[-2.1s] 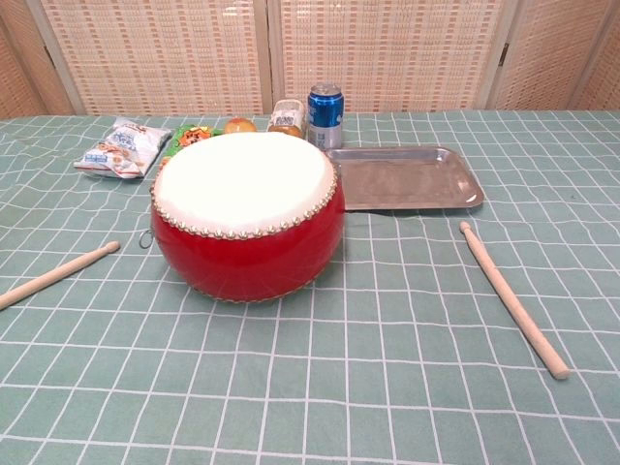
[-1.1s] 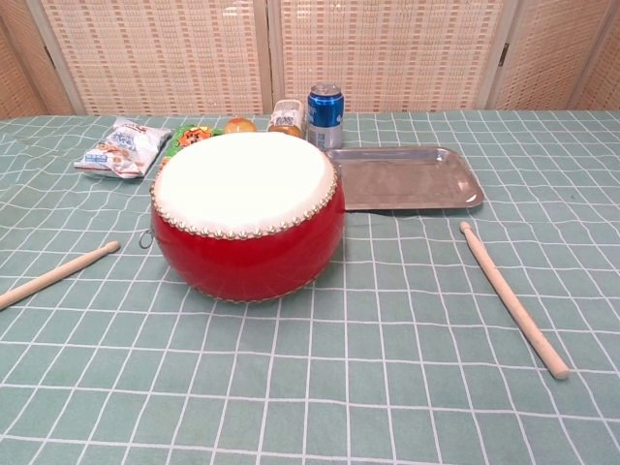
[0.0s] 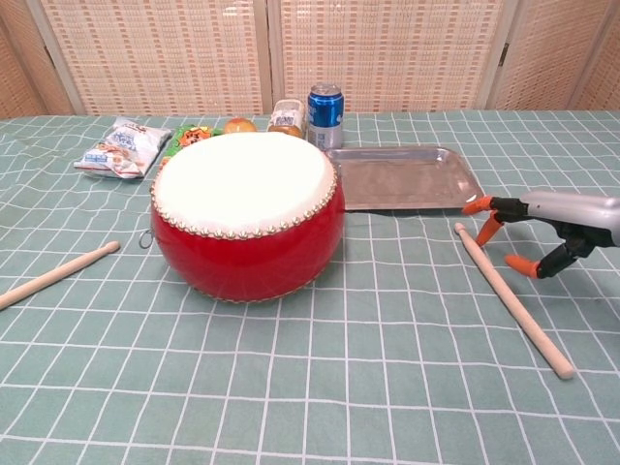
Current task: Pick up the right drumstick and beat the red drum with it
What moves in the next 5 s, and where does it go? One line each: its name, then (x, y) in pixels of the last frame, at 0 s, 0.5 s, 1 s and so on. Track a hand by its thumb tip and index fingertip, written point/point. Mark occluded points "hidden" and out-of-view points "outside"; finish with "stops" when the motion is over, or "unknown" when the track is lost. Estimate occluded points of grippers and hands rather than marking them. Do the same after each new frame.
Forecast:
wooden drumstick: (510, 297) (490, 307) (479, 314) (479, 307) (479, 289) (478, 282) (479, 284) (477, 276) (478, 228) (515, 164) (527, 172)
right robot hand: (507, 259)/(479, 243) (471, 282)/(438, 262) (477, 312)/(433, 265) (516, 322)/(467, 242) (527, 295)/(486, 219) (477, 290)/(445, 238) (442, 291)/(428, 268) (438, 284)/(429, 267) (458, 227)/(453, 208) (518, 140)/(520, 115) (539, 139)/(528, 131)

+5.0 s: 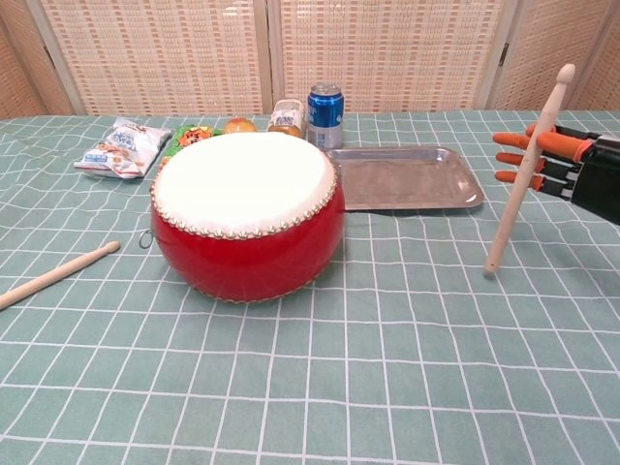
wooden drumstick: (527, 172) (544, 188) (560, 191) (554, 204) (528, 217) (514, 221) (514, 181) (482, 130) (382, 117) (369, 110) (369, 112)
right robot hand: (539, 139)/(528, 131) (539, 156)/(519, 143) (535, 188)/(522, 178) (508, 213)/(499, 209) (478, 229)/(488, 232) (458, 221)/(489, 225) (457, 192)/(499, 192) (437, 171)/(496, 152) (379, 151)/(408, 133) (363, 142)/(388, 128) (361, 142)/(385, 129)

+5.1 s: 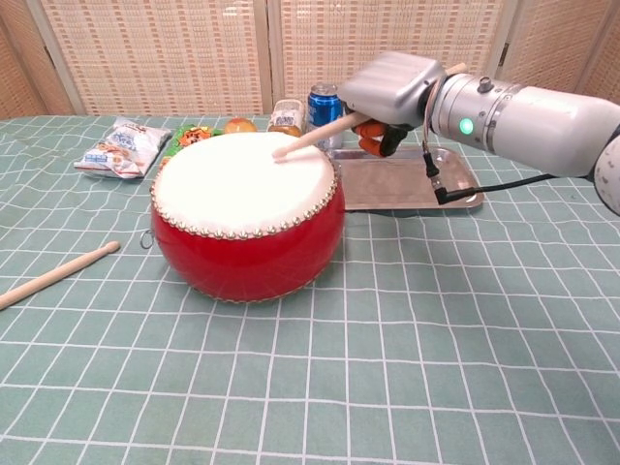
wooden drumstick: (369, 112) (362, 101) (353, 93) (354, 96) (363, 107) (364, 100) (371, 97) (371, 98) (369, 108) (360, 102) (365, 113)
right robot hand: (360, 142)/(385, 130) (352, 131)/(377, 119) (342, 124)/(370, 113) (343, 125)/(370, 116) (350, 137)/(376, 128) (352, 131)/(379, 122) (358, 128)/(383, 119) (358, 128)/(383, 121) (356, 138)/(382, 130) (348, 134)/(375, 125) (353, 144)/(379, 134)

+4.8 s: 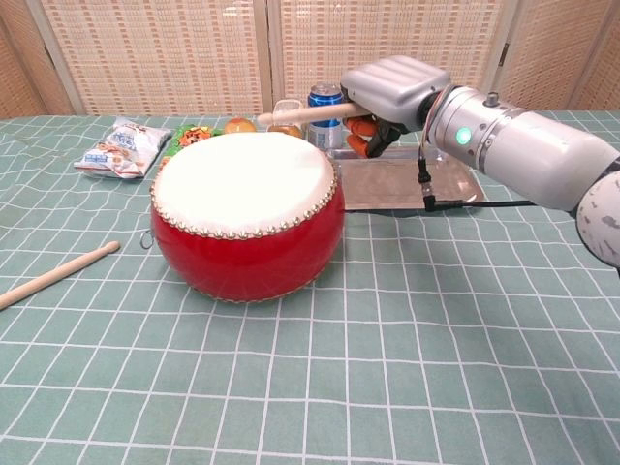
wooden drumstick: (358, 108) (374, 119) (366, 98) (367, 109) (398, 102) (441, 154) (419, 163) (415, 181) (416, 183) stops
right robot hand: (349, 139)/(375, 129) (359, 150)/(385, 140) (350, 130)/(379, 121) (353, 139)/(379, 131) (389, 129)/(413, 120) (441, 163)/(454, 152) (421, 171)/(426, 160) (420, 190)/(416, 156) outside outside outside

